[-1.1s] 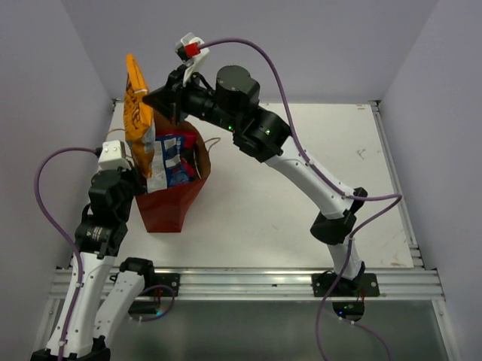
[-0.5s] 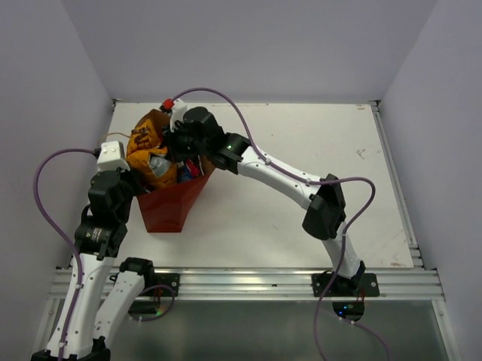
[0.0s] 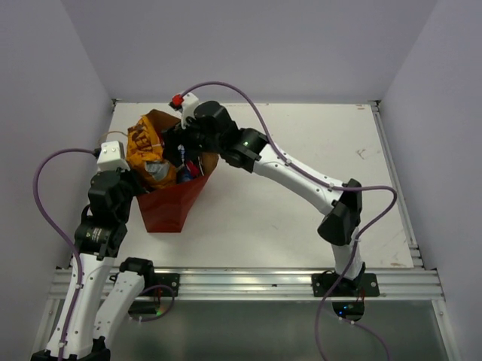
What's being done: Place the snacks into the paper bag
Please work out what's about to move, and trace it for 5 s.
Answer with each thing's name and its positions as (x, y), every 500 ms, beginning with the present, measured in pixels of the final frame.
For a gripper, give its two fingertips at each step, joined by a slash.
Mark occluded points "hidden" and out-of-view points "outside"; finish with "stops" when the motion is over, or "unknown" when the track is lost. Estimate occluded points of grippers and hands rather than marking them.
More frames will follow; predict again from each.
orange chip bag: (149, 153) (146, 153) (146, 153) (146, 153) (151, 152) (162, 150) (181, 146) (217, 152) (233, 151) stops
red paper bag: (172, 169) (172, 169) (172, 169) (172, 169) (176, 169) (186, 167) (205, 164) (234, 175) (245, 176) stops
blue and white snack packet: (174, 164) (174, 161) (174, 161) (174, 161) (179, 160) (192, 157) (210, 155) (239, 173) (248, 179) (245, 177) (242, 176)
red snack packet: (190, 156) (189, 154) (189, 154) (189, 154) (194, 153) (205, 151) (224, 148) (248, 161) (256, 161) stops
robot's left gripper: (136, 170)/(136, 170) (136, 169)/(136, 169) (136, 169)/(136, 169) (136, 169)/(136, 169) (136, 169)/(136, 169) (150, 167)/(150, 167) (171, 160)/(171, 160) (236, 187)/(236, 187) (218, 176)/(218, 176) (219, 176)/(219, 176) (220, 174)/(226, 177)
robot's right gripper: (163, 155)/(182, 140) (211, 145)/(234, 131) (210, 178)/(230, 168) (205, 170)/(226, 160) (213, 166)/(215, 165) (218, 161)/(218, 161) (239, 145)/(240, 145) (267, 163)/(267, 163) (277, 158)/(277, 158) (278, 163)/(279, 163) (274, 163)/(289, 159)

